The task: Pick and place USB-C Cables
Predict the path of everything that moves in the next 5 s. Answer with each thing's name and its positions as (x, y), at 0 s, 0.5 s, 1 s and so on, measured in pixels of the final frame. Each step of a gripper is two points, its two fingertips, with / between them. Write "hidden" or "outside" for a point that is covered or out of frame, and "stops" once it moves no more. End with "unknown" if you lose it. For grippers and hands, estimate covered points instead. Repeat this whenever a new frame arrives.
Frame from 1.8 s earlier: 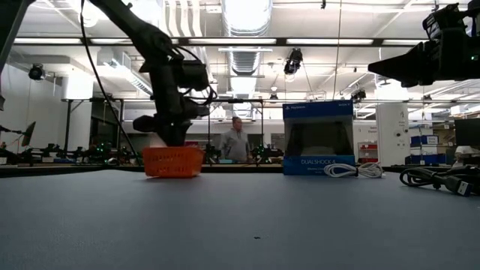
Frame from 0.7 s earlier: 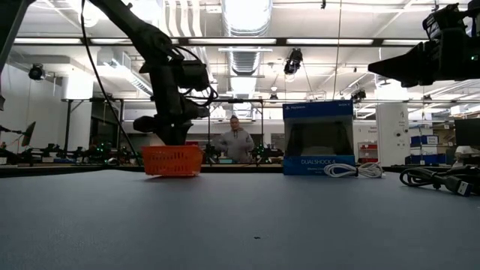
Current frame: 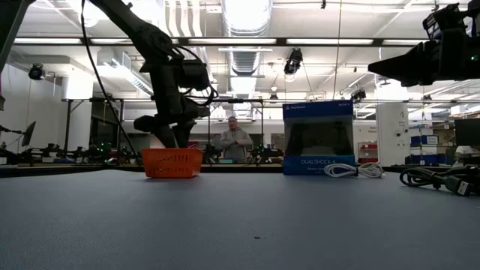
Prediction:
left gripper: (173, 155)/(185, 154) (184, 132)/(191, 129) (206, 98)/(212, 94) (197, 121)/(201, 119) (197, 126)/(201, 124) (195, 136)/(198, 134) (187, 152)/(190, 150) (182, 155)/(185, 154) (177, 160)/(180, 158) (181, 162)/(184, 160) (191, 141)/(194, 139)
right gripper: (367, 69)/(368, 65) (367, 69)/(368, 65) (368, 52)/(371, 45) (372, 34)/(373, 29) (359, 22)/(361, 17) (351, 17)/(353, 13) (349, 22)/(352, 18) stops

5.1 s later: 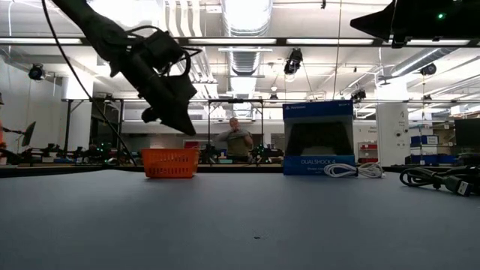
left gripper: (193, 137)/(196, 134) (181, 155)/(185, 153) (176, 165)/(179, 164) (178, 161)/(181, 160) (189, 140)/(192, 138) (199, 96)/(202, 94) (203, 75)/(205, 72) stops
right gripper: (349, 23)/(352, 19) (349, 28)/(351, 24) (349, 30)/(351, 26) (349, 30)/(351, 26) (348, 27)/(350, 23) (341, 10)/(343, 5) (321, 66)/(324, 67) (409, 127)/(413, 125) (427, 146)/(435, 148) (429, 177)/(439, 180) (415, 185)/(421, 187)

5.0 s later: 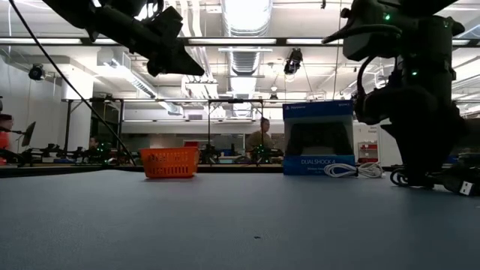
bundled black USB cable: (436, 180) (402, 165) (356, 138) (280, 73) (281, 47) (281, 49) (281, 52) (281, 56) stops
left gripper: (203, 75)/(205, 72) (203, 76)/(205, 73) (205, 79)/(207, 76) (215, 86)/(217, 83) (231, 65)/(233, 62) (246, 51)/(247, 46) (256, 52)/(259, 42) (266, 54)/(270, 38) (274, 58)/(277, 45) (281, 62)/(284, 52) (289, 67)/(290, 59)
right gripper: (415, 185)/(421, 187) (379, 165)/(384, 167) (334, 134)/(337, 134) (270, 65)/(271, 61) (274, 38)/(275, 34) (274, 39)/(274, 34) (273, 42)/(273, 38) (271, 46)/(272, 41) stops

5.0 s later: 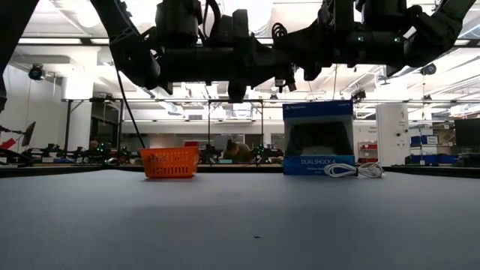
bundled black USB cable: (282, 58) (266, 80) (243, 98) (212, 110) (181, 123) (172, 126) (178, 129) (180, 137) (177, 144) stops
left gripper: (289, 67)/(290, 59) (271, 90)/(274, 84) (247, 108)/(250, 104) (213, 119)/(216, 116) (178, 130)/(181, 129) (168, 133)/(174, 132) (174, 135)/(181, 134) (175, 143)/(183, 142) (171, 149)/(179, 148) stops
right gripper: (272, 46)/(273, 41) (287, 47)/(288, 37) (297, 48)/(297, 35) (300, 50)/(300, 38) (303, 51)/(303, 40) (304, 52)/(305, 41) (304, 53)/(305, 43) stops

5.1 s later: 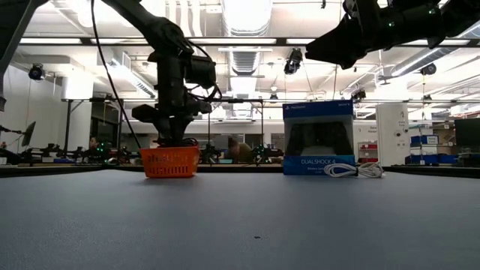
bundled black USB cable: (175, 144) (171, 153) (171, 153) (171, 153) (171, 154) (171, 157) hidden hidden hidden hidden hidden
left gripper: (169, 149)/(177, 148) (166, 149)/(180, 149) (164, 140)/(179, 138) (184, 129)/(193, 126) (171, 141)/(175, 140) (169, 153)/(172, 153) (173, 155)/(176, 155) (170, 160)/(174, 160) (183, 137)/(186, 135) (208, 89)/(211, 86) (205, 69)/(208, 65)
right gripper: (305, 56)/(305, 46) (305, 57)/(306, 48) (305, 59)/(306, 49) (305, 59)/(306, 50) (306, 61)/(307, 52) (306, 62)/(307, 52) (306, 62)/(307, 53) (307, 63)/(307, 54) (307, 64)/(307, 56) (306, 105)/(303, 98) (316, 155)/(312, 150)

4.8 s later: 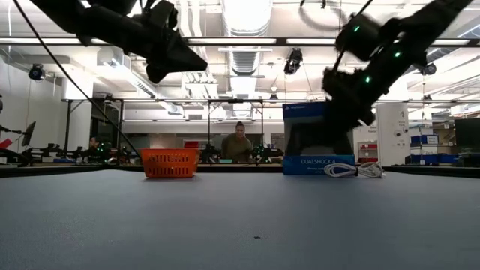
bundled white USB cable: (354, 170) (354, 170) (354, 170) (354, 167) (345, 158) (308, 128) (287, 93) (285, 84) (282, 75) (279, 66) (278, 60)
left gripper: (205, 69)/(208, 65) (205, 69)/(208, 65) (204, 71)/(206, 67) (204, 72)/(206, 68) (204, 71)/(207, 67) (207, 65)/(209, 61) (212, 62)/(215, 57) (228, 66)/(230, 60) (243, 70)/(246, 63) (255, 72)/(258, 64) (257, 70)/(261, 58)
right gripper: (304, 148)/(299, 143) (334, 166)/(331, 162) (352, 178)/(349, 176) (349, 174)/(347, 171) (337, 165)/(335, 162) (296, 131)/(294, 127) (278, 89)/(276, 84) (276, 80)/(274, 74) (273, 70)/(272, 65) (271, 62)/(270, 57) (270, 56)/(269, 50)

